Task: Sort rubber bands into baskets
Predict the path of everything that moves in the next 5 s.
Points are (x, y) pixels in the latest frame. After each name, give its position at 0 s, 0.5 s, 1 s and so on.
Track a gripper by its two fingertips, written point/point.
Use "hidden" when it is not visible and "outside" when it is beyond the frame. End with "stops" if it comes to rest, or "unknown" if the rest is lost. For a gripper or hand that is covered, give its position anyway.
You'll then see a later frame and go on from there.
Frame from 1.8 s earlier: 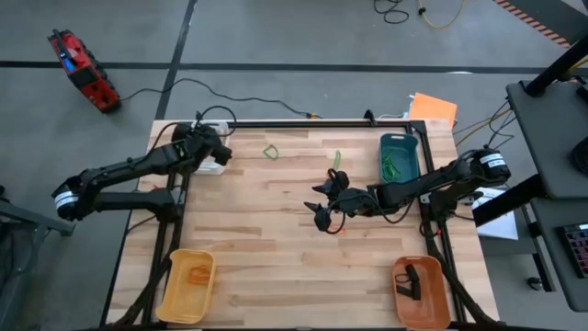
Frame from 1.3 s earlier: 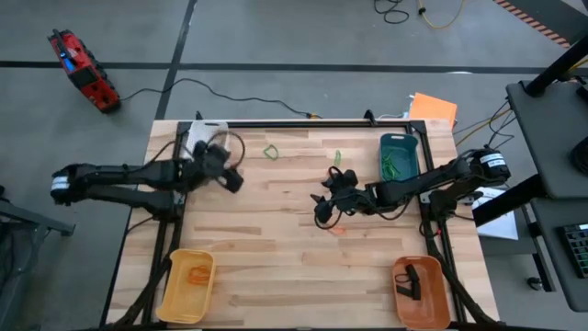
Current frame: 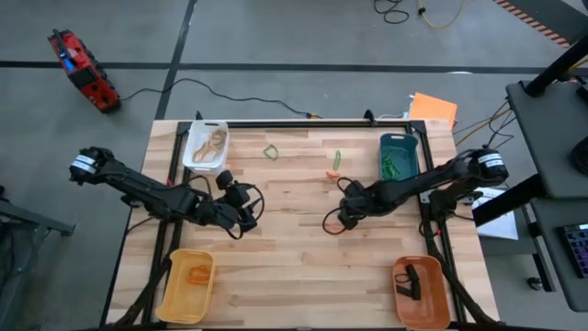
robot's left gripper: (255, 186)/(261, 197) (256, 185)/(262, 196) (257, 185)/(262, 196) (257, 185)/(262, 196) (257, 185)/(262, 196) (256, 185)/(262, 196) (256, 185)/(262, 196) (256, 185)/(262, 196) (259, 187)/(265, 198) (265, 197)/(269, 209) (271, 199)/(275, 211)
robot's right gripper: (350, 209)/(359, 202) (350, 212)/(357, 205) (353, 208)/(353, 208) (325, 195)/(325, 195) (360, 154)/(360, 154) (394, 142)/(394, 142) (391, 147)/(398, 142) (343, 179)/(349, 170) (337, 228)/(338, 217) (341, 235)/(343, 224) (340, 236)/(341, 230)

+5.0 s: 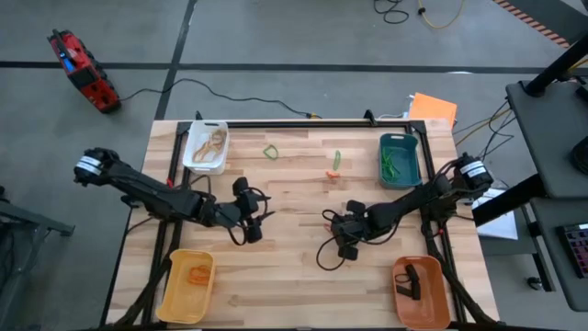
orange rubber band: hidden hidden (301, 223) (293, 220) (289, 219) (288, 220) (288, 221) (278, 228) (255, 240) hidden hidden
robot's left gripper: (271, 199)/(275, 211) (286, 211)/(287, 224) (292, 217)/(292, 230) (284, 210)/(285, 224) (284, 216)/(283, 229) (297, 218)/(297, 232) (295, 223)/(295, 224) (293, 226)/(293, 226) (255, 248)/(255, 248) (209, 267)/(209, 267) (185, 283)/(185, 283)
robot's right gripper: (340, 236)/(341, 230) (332, 227)/(332, 227) (303, 228)/(303, 228) (296, 226)/(296, 226) (292, 223)/(292, 223) (292, 225)/(292, 225) (292, 226)/(292, 225) (294, 232)/(294, 220) (298, 227)/(299, 210) (297, 221)/(298, 203) (297, 221)/(298, 203)

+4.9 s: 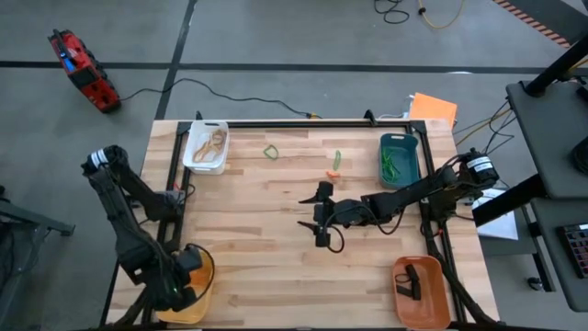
robot's left gripper: (189, 280)/(189, 280) (182, 273)/(182, 275) (210, 257)/(213, 267) (237, 241)/(238, 247) (264, 251)/(264, 251) (259, 223)/(259, 223) (258, 212)/(258, 212) stops
robot's right gripper: (297, 221)/(298, 203) (297, 221)/(298, 203) (297, 218)/(299, 201) (312, 186)/(321, 176) (325, 158)/(334, 152) (334, 157)/(341, 153) (332, 163)/(340, 159) (334, 164)/(337, 163) (338, 159)/(338, 159) (383, 150)/(383, 150) (399, 157)/(399, 157)

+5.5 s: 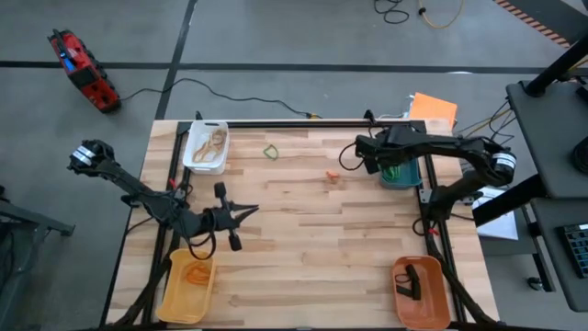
robot's left gripper: (259, 207)/(259, 207) (275, 225)/(275, 225) (308, 204)/(308, 204) (304, 194)/(304, 194) (287, 181)/(287, 181) (274, 171)/(274, 171) (258, 199)/(258, 199) (259, 194)/(259, 194) (266, 180)/(266, 180) (268, 162)/(268, 162) (269, 153)/(269, 157)
robot's right gripper: (391, 159)/(398, 157) (342, 184)/(349, 177) (343, 213)/(346, 204) (338, 214)/(341, 206) (333, 215)/(336, 207) stops

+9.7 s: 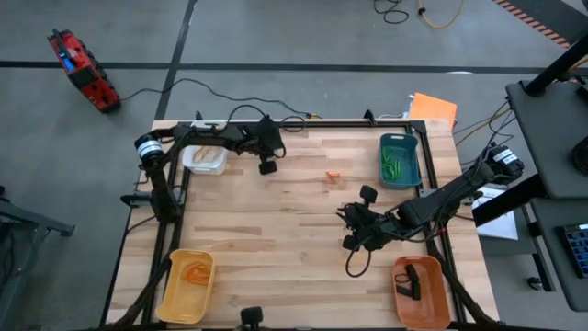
robot's left gripper: (273, 152)/(273, 152) (269, 152)/(269, 156) (269, 153)/(268, 161) (268, 154)/(268, 161) (268, 154)/(268, 162) (268, 156)/(268, 161) (268, 165)/(268, 165) (267, 158)/(267, 158) (270, 155)/(269, 162) (268, 162)/(268, 163) (274, 167)/(274, 167)

